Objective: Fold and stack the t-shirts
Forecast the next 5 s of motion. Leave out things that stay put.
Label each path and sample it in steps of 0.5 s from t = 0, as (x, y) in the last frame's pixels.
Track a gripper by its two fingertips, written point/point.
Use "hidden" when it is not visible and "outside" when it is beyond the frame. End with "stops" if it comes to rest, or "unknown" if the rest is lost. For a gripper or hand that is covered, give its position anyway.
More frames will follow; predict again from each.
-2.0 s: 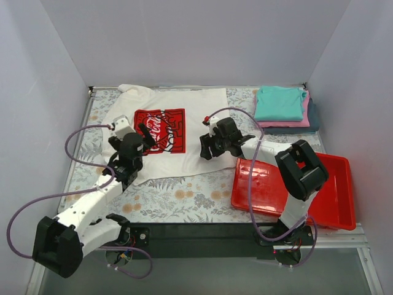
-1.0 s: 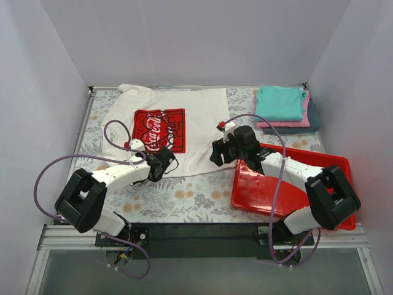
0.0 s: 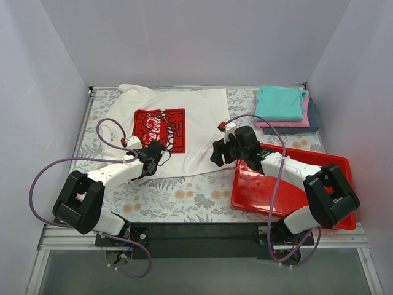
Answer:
robot's left gripper: (131, 174)/(140, 169) (132, 174)/(135, 172) (131, 173)/(136, 171) (133, 172)/(135, 171) (132, 161)/(135, 159) (130, 142)/(133, 140) (127, 133)/(129, 132) (126, 135)/(128, 133) (124, 135)/(127, 133) (120, 135)/(123, 133) (118, 133)/(121, 132)
robot's right gripper: (211, 158)/(220, 152) (210, 161)/(220, 155) (210, 161)/(219, 155) (210, 161)/(219, 155) (209, 161)/(219, 155) (217, 158)/(228, 153) (218, 158)/(230, 153) (221, 169)/(232, 164) (221, 168)/(232, 163) (225, 167)/(227, 166) (220, 178)/(222, 177)

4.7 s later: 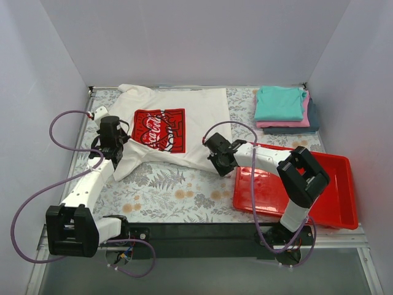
robot's left gripper: (118, 134)/(121, 132) (121, 132)/(124, 131) (127, 120)/(130, 119) (137, 108)/(140, 108) (145, 102)/(152, 102) (120, 113)/(141, 110) (103, 156)/(120, 146) (110, 153)/(113, 151) (101, 147)/(103, 146) (93, 150)/(96, 148) (91, 148)/(93, 146)
robot's right gripper: (222, 174)/(223, 173) (221, 181)/(223, 180) (221, 164)/(222, 163) (218, 146)/(219, 145) (220, 137)/(221, 136) (221, 135)/(231, 128) (218, 139)/(229, 131) (219, 139)/(229, 132) (215, 145)/(224, 138) (215, 146)/(222, 141) (225, 143)/(226, 142)

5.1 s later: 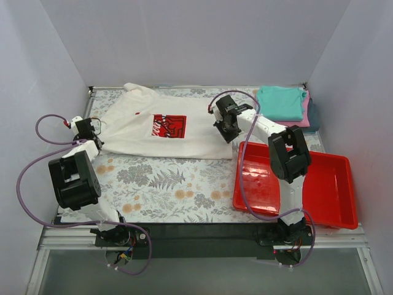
white t-shirt with red print: (166, 125) (166, 126) (166, 126) (166, 126) (165, 129) (165, 135) stops
robot's left gripper: (91, 148)/(93, 147) (87, 148)/(95, 142) (118, 127)/(130, 122) (143, 141)/(154, 137) (144, 150)/(155, 145) (148, 160)/(160, 154) (131, 104)/(145, 97) (134, 129)/(147, 125) (137, 133)/(140, 132) (128, 117)/(136, 115) (135, 127)/(142, 126)
robot's right gripper: (227, 142)/(229, 141) (230, 143)/(239, 137) (206, 137)/(215, 131) (190, 152)/(197, 147) (190, 156)/(197, 150) (191, 166)/(198, 159) (191, 157)/(198, 150) (196, 152)/(204, 144) stops

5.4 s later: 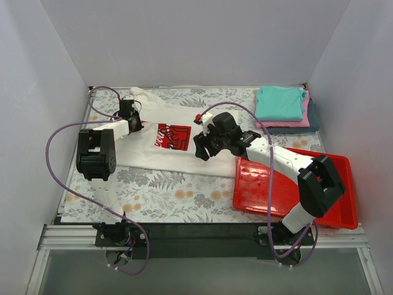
white t-shirt with red print: (165, 138) (165, 138) (165, 138) (165, 138) (164, 138) (162, 141) (160, 150) (160, 155) stops
robot's left gripper: (136, 128)/(139, 127) (128, 113)/(130, 113) (116, 120)/(133, 113) (140, 129)/(156, 122) (144, 142)/(159, 134) (141, 148)/(155, 139) (135, 163)/(149, 152) (132, 164)/(146, 152) (116, 115)/(132, 101) (124, 112)/(140, 102) (126, 109)/(130, 107)
robot's right gripper: (196, 155)/(204, 147) (195, 158)/(204, 150) (195, 158)/(204, 150) (189, 151)/(198, 144) (186, 149)/(194, 142) (182, 154)/(190, 147) (175, 165)/(182, 157) (179, 171)/(187, 163) (188, 157)/(199, 148) (203, 147)/(216, 137) (203, 147)/(216, 137)

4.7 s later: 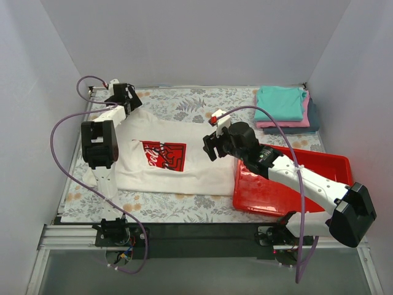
robot's left gripper: (121, 113)/(136, 104) (129, 105)/(131, 104) (146, 102)/(160, 102) (118, 104)/(134, 98) (126, 112)/(140, 108) (132, 109)/(134, 109) (120, 111)/(122, 110) (111, 108)/(125, 104) (120, 91)/(134, 87) (133, 103)/(135, 103) (126, 96)/(128, 95)
robot's right gripper: (204, 147)/(216, 137) (203, 148)/(216, 138) (202, 151)/(214, 140) (201, 152)/(213, 142) (200, 154)/(212, 143) (200, 154)/(212, 143) (200, 154)/(212, 143) (199, 155)/(211, 145) (199, 155)/(211, 145) (199, 154)/(211, 144) (212, 125)/(225, 118)

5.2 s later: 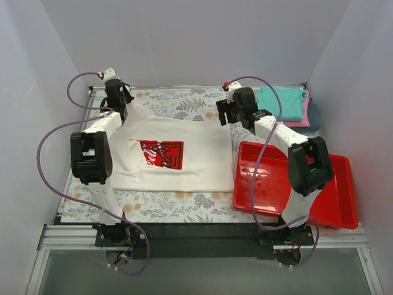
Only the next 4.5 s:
white t-shirt with red print: (160, 152) (160, 152) (161, 155) (163, 157) (164, 160) (165, 165) (165, 167) (165, 167) (166, 165) (168, 162)
robot's left gripper: (125, 93)/(127, 92) (126, 97)/(129, 96) (127, 98)/(129, 96) (124, 104)/(126, 103) (111, 117)/(114, 115) (103, 137)/(106, 135) (102, 160)/(109, 152) (102, 161)/(114, 147) (116, 158)/(130, 146) (123, 136)/(136, 126)
robot's right gripper: (219, 118)/(233, 113) (220, 120)/(232, 116) (223, 123)/(231, 120) (226, 124)/(227, 123) (222, 133)/(223, 132) (226, 153)/(227, 152) (229, 161)/(234, 159) (222, 156)/(233, 150) (207, 157)/(217, 151) (208, 154)/(218, 148)

